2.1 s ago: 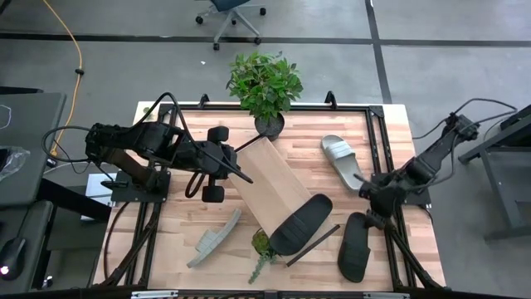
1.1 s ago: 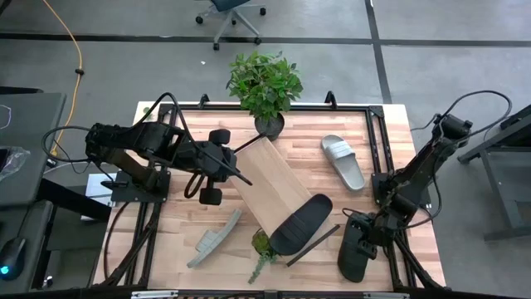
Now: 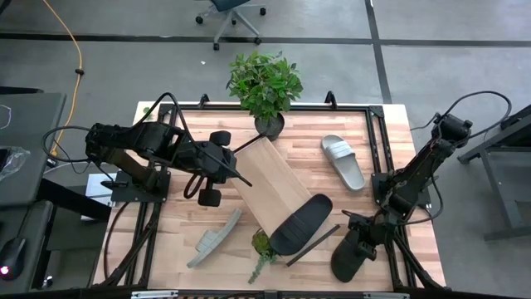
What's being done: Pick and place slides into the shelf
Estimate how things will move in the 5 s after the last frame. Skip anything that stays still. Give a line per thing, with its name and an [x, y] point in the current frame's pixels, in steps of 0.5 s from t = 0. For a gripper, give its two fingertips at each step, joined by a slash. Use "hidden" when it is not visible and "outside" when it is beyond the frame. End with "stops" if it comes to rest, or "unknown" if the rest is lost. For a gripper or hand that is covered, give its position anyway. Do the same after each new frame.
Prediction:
black slide sandal: [352, 250] [357, 254] [363, 258] [365, 251] [374, 219] [387, 182] [391, 162] [389, 151] [384, 150] [371, 154] [354, 151]
robot's right gripper: [356, 255]/[356, 254] [363, 263]/[363, 263] [367, 260]/[367, 260] [370, 250]/[370, 250] [383, 222]/[383, 222] [392, 181]/[392, 181] [393, 158]/[393, 158] [395, 153]/[395, 153] [390, 155]/[390, 155] [375, 155]/[375, 155] [355, 157]/[355, 157]

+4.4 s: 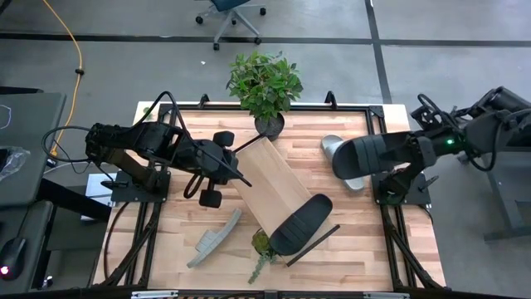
black slide sandal: [375, 154] [357, 152] [336, 155] [318, 162] [304, 169] [287, 179] [282, 193] [283, 198] [284, 203] [286, 208] [286, 208]
robot's left gripper: [242, 177]/[242, 177] [242, 177]/[242, 177] [240, 182]/[240, 182] [236, 183]/[236, 183] [234, 187]/[234, 187] [230, 187]/[230, 187] stops
robot's right gripper: [379, 157]/[379, 157] [357, 159]/[357, 159] [341, 153]/[341, 153] [315, 167]/[315, 167] [307, 171]/[307, 171] [290, 182]/[290, 182] [284, 194]/[284, 194] [282, 200]/[282, 200] [284, 204]/[284, 204] [285, 211]/[285, 211] [286, 212]/[286, 212]

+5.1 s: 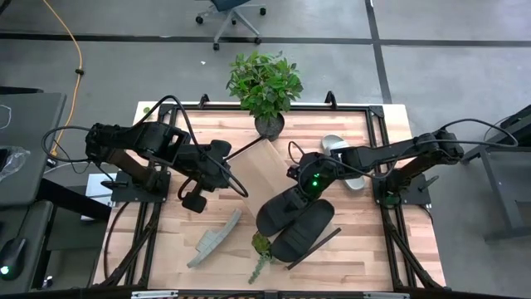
robot's left gripper: [227, 187]/[227, 187] [227, 187]/[227, 187] [227, 187]/[227, 187] [227, 187]/[227, 187] [228, 185]/[228, 185] [228, 185]/[228, 185] [228, 185]/[228, 185] [227, 185]/[227, 185] [228, 184]/[228, 185] [237, 194]/[237, 194] [248, 204]/[248, 205]
robot's right gripper: [286, 213]/[287, 212] [286, 212]/[289, 211] [287, 207]/[290, 206] [292, 206]/[295, 204] [307, 180]/[311, 178] [303, 177]/[307, 175] [308, 188]/[312, 186] [303, 183]/[307, 181] [289, 184]/[292, 182] [288, 192]/[291, 190] [304, 189]/[306, 186]

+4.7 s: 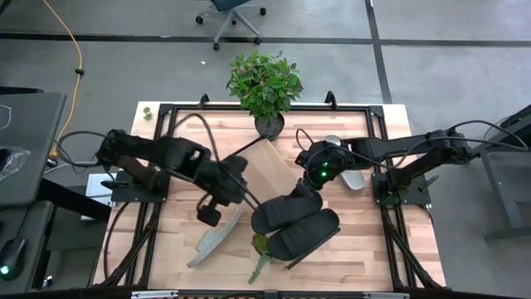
robot's left gripper: [240, 200]/[240, 201] [254, 200]/[254, 200] [264, 197]/[264, 197] [267, 203]/[267, 203] [268, 203]/[268, 204] [256, 186]/[256, 186] [233, 180]/[233, 181] [227, 177]/[227, 177] [226, 175]/[226, 175] [226, 172]/[226, 172] [223, 176]/[223, 176]
robot's right gripper: [290, 195]/[292, 193] [318, 177]/[320, 174] [327, 177]/[330, 173] [328, 174]/[330, 171] [329, 173]/[331, 170] [352, 168]/[356, 165] [356, 162]/[359, 157] [356, 167]/[358, 161] [353, 160]/[358, 157] [347, 145]/[350, 146] [339, 148]/[340, 151]

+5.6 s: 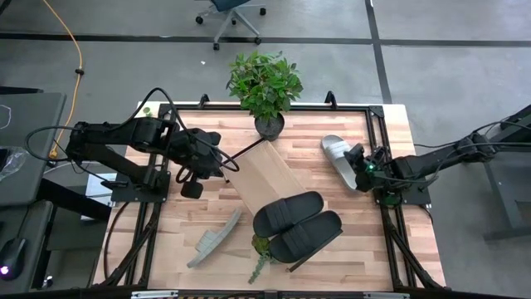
light gray slide sandal: [343, 162] [343, 162] [343, 162] [343, 162] [343, 162] [342, 161] [337, 158] [331, 147] [327, 137] [305, 144] [283, 157]
robot's right gripper: [344, 152]/[345, 156] [344, 156]/[346, 159] [344, 154]/[345, 158] [345, 151]/[346, 155] [340, 148]/[341, 152] [338, 148]/[339, 150] [333, 146]/[333, 146] [323, 136]/[323, 136] [322, 131]/[322, 131] [300, 144]/[300, 144] [277, 155]/[277, 155]

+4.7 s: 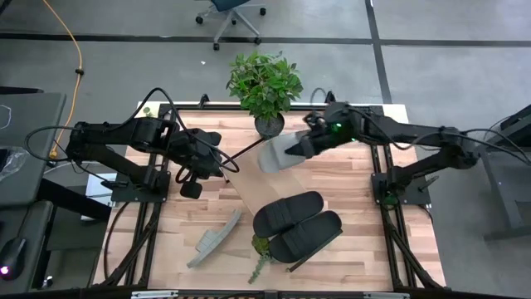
light gray slide sandal: [291, 150] [278, 161] [266, 169] [263, 168] stops
robot's right gripper: [287, 151]/[287, 151] [270, 163]/[270, 163] [258, 170]/[258, 170] [252, 168]/[252, 168] [249, 174]/[249, 174] [247, 172]/[248, 172] [249, 171]/[252, 171] [251, 170]/[254, 169] [255, 158]/[258, 157] [267, 176]/[270, 174] [263, 175]/[265, 174]

